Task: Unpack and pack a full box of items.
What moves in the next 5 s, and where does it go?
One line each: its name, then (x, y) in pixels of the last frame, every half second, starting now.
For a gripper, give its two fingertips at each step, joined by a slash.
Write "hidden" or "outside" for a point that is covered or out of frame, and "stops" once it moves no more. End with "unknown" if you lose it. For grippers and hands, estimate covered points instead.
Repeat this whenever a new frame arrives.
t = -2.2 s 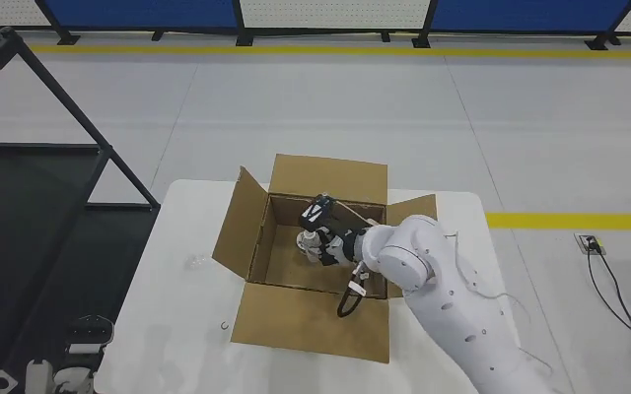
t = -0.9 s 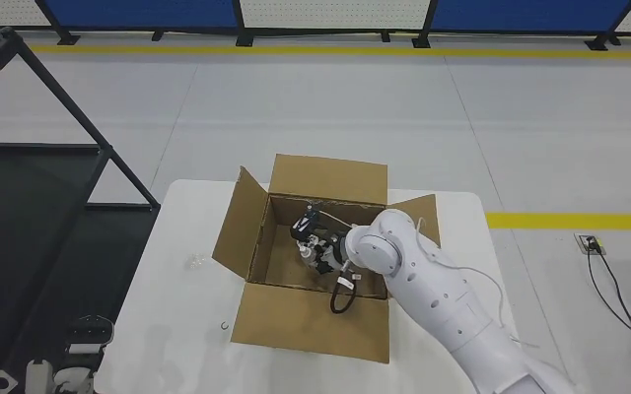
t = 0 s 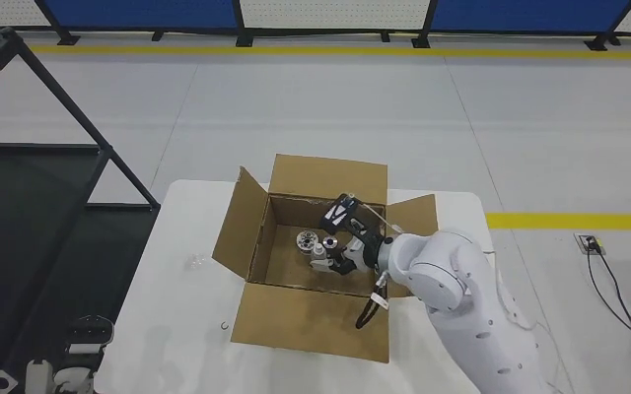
robot's left gripper: (94, 315)/(34, 366) (99, 311)/(36, 357) (150, 260)/(96, 280) (192, 240)/(177, 238) (225, 236)/(221, 234) (269, 243)/(274, 242) (283, 238)/(290, 230) (284, 243)/(291, 234) (286, 248)/(297, 236) (294, 252)/(309, 237) (294, 249)/(308, 236)
robot's right gripper: (311, 267)/(351, 221) (309, 269)/(347, 223) (350, 263)/(370, 218) (436, 260)/(443, 231) (444, 246)/(451, 232) (421, 246)/(429, 233) (390, 249)/(392, 229) (365, 255)/(371, 235) (348, 246)/(359, 235) (340, 251)/(356, 239) (342, 246)/(355, 233)

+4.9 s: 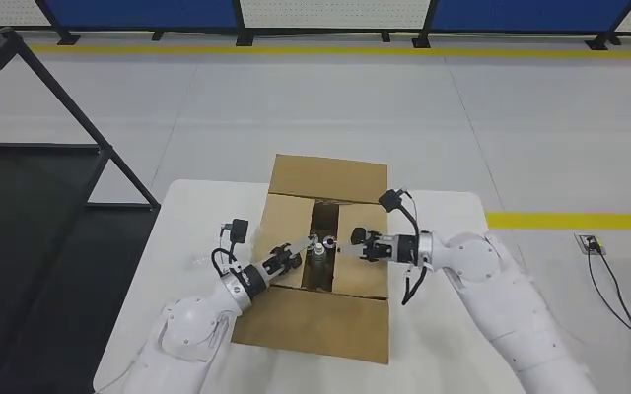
robot's left gripper: (294, 251)/(309, 236) (277, 238)/(280, 233) (229, 273)/(217, 273) (208, 286)/(192, 280) (222, 311)/(222, 302) (244, 330)/(244, 328) (251, 309)/(239, 315) (261, 278)/(263, 284) (278, 254)/(294, 253) (278, 252)/(296, 249) (287, 238)/(310, 228)
robot's right gripper: (339, 250)/(354, 237) (359, 206)/(369, 207) (377, 166)/(396, 177) (380, 163)/(400, 176) (376, 169)/(397, 186) (370, 166)/(387, 184) (376, 165)/(385, 180) (384, 168)/(385, 175) (366, 188)/(375, 194) (357, 194)/(369, 204) (350, 188)/(363, 215)

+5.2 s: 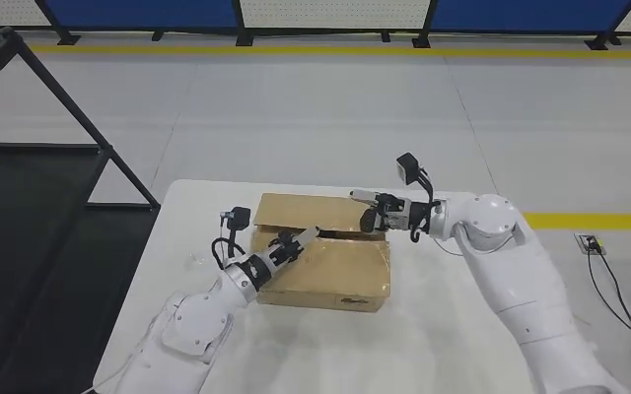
clear tape strip: (221, 256) (221, 256) (221, 256) (221, 256) (221, 256) (221, 256) (233, 249) (234, 243) (232, 245) stops
robot's left gripper: (291, 237)/(317, 227) (279, 229)/(295, 216) (209, 237)/(198, 218) (216, 255)/(210, 228) (232, 274)/(223, 241) (244, 267)/(231, 230) (255, 252)/(239, 215) (245, 238)/(221, 204) (236, 242)/(213, 210) (256, 246)/(235, 211) (239, 248)/(226, 216)
robot's right gripper: (352, 192)/(363, 221) (355, 210)/(365, 235) stops

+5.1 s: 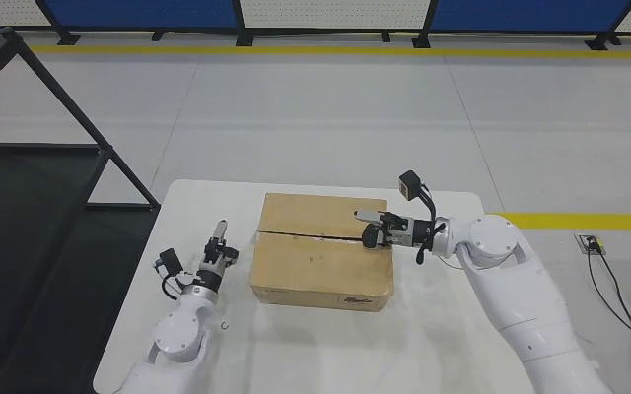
clear tape strip: (232, 248) (232, 251) (232, 251) (234, 251) (237, 249) (235, 241) (234, 232) stops
robot's left gripper: (228, 250)/(222, 219) (200, 263)/(236, 251) (188, 261)/(235, 251) (199, 242)/(252, 253) (211, 229)/(261, 241) (189, 227)/(242, 226) (171, 231)/(224, 219) (164, 236)/(219, 221) (160, 238)/(217, 222) (161, 241)/(218, 223) (170, 244)/(224, 227)
robot's right gripper: (356, 212)/(365, 236) (356, 212)/(365, 236) (356, 212)/(365, 236) (356, 212)/(365, 236) (356, 212)/(365, 236) (356, 212)/(365, 236) (356, 212)/(365, 236) (355, 213)/(364, 236) (341, 213)/(351, 237) (307, 215)/(323, 240) (303, 213)/(318, 238)

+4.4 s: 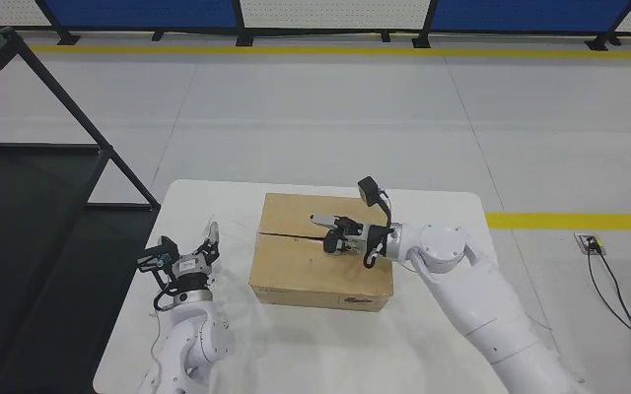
clear tape strip: (232, 230) (234, 233) (234, 232) (229, 229) (224, 225) (218, 222) (211, 221) (213, 225) (230, 245) (232, 244) (230, 238)
robot's left gripper: (161, 239)/(218, 222) (167, 244)/(222, 226) (170, 244)/(223, 226) (158, 239)/(211, 217) (141, 239)/(196, 212) (132, 239)/(186, 208) (113, 237)/(164, 202) (111, 225)/(164, 191) (164, 243)/(223, 242) (182, 252)/(237, 262) (185, 238)/(239, 243)

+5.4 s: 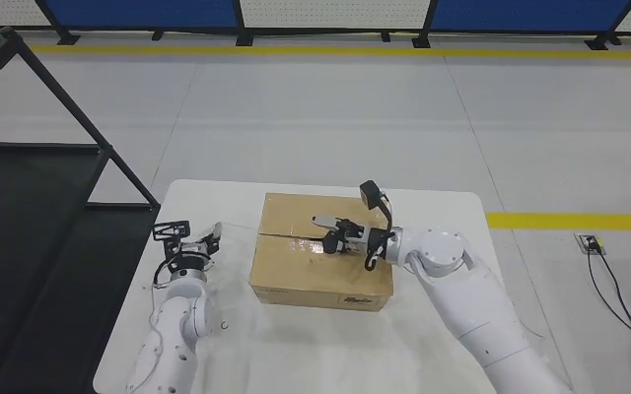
clear tape strip: (229, 232) (223, 224) (229, 217) (243, 211) (260, 208) (272, 206) (282, 203) (287, 201) (299, 201) (314, 203) (323, 203)
robot's left gripper: (166, 230)/(222, 223) (144, 225)/(204, 208) (150, 212)/(213, 197) (171, 200)/(239, 194) (198, 190)/(268, 194) (215, 185)/(285, 192) (215, 179)/(290, 187) (208, 170)/(288, 177) (218, 170)/(297, 175) (246, 175)/(316, 176) (259, 177)/(330, 179)
robot's right gripper: (314, 217)/(327, 242) (315, 214)/(328, 239) (319, 211)/(330, 237) (321, 212)/(331, 238) (326, 212)/(335, 238) (332, 210)/(339, 236) (337, 208)/(341, 234) (360, 202)/(346, 231) (357, 199)/(340, 230) (364, 195)/(339, 227) (367, 199)/(336, 218)

